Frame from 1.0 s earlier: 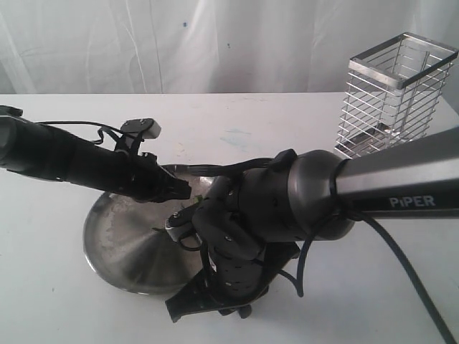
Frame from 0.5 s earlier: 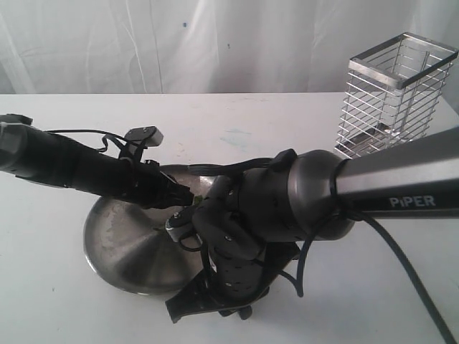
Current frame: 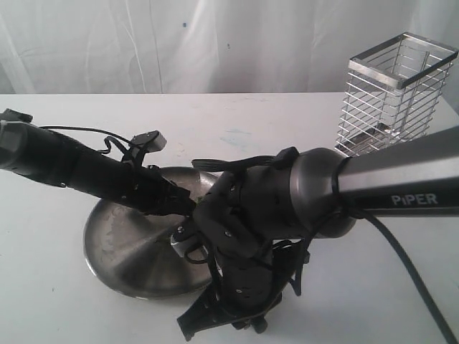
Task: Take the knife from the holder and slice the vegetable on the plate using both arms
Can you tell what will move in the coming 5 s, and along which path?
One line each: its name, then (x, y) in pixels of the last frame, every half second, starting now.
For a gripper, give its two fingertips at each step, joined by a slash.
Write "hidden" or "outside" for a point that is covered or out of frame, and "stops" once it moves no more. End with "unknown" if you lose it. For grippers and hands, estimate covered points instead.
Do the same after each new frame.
black knife: hidden (205, 261) (215, 237) (258, 239) (264, 230) (200, 193) (165, 201) (156, 222) (152, 231) (149, 236) (149, 236)
left gripper: (194, 211)/(191, 197) (189, 172)/(187, 162) (129, 170)/(137, 152) (55, 192)/(59, 176) (14, 207)/(10, 190) (29, 201)/(13, 178) (36, 199)/(16, 173) (32, 200)/(12, 167) (24, 202)/(5, 157) (18, 202)/(1, 157) (15, 199)/(0, 172)
right gripper: (219, 274)/(229, 270) (211, 277)/(221, 273) (224, 258)/(235, 253) (272, 265)/(283, 259) (279, 262)/(291, 256) (211, 235)/(225, 231) (175, 238)/(195, 238) (193, 231)/(217, 238) (233, 206)/(259, 217) (302, 169)/(327, 190) (415, 115)/(434, 155)

